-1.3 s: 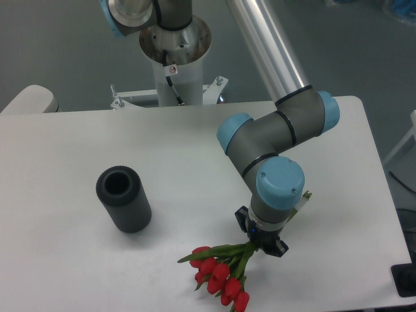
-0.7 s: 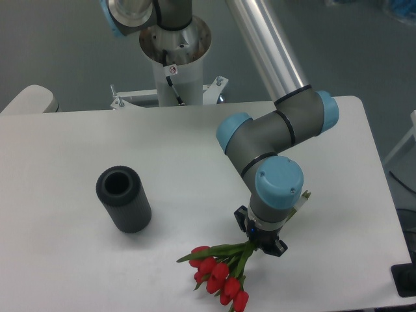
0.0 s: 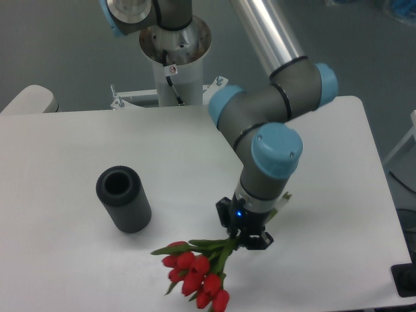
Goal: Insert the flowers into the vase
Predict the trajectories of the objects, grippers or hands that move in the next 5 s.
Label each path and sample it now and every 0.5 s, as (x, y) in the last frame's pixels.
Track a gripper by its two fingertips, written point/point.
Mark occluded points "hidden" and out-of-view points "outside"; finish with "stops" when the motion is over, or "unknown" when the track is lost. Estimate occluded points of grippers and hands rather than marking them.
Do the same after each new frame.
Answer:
red tulip bouquet: (209, 261) (166, 234) (123, 207) (96, 171) (91, 140) (87, 135) (89, 140) (96, 148) (99, 157) (100, 171) (99, 176)
gripper: (236, 243)/(236, 243) (189, 243)/(189, 243) (135, 227)/(135, 227) (116, 186)/(116, 186) (98, 164)/(98, 164) (96, 164)/(96, 164) (94, 165)/(94, 165) (104, 175)/(103, 173) (110, 181)/(107, 177) (121, 193)/(110, 173) (151, 200)/(130, 167)

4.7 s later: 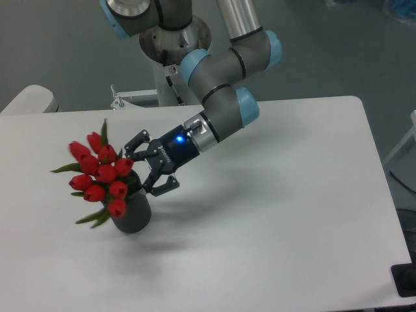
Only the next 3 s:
red tulip bouquet: (101, 178) (98, 175) (93, 175) stops
gripper: (128, 195)/(115, 172) (160, 199)/(137, 167) (211, 207)/(182, 176) (244, 218)/(213, 190) (289, 239)/(257, 214) (311, 249)/(282, 223) (315, 255)/(286, 228)

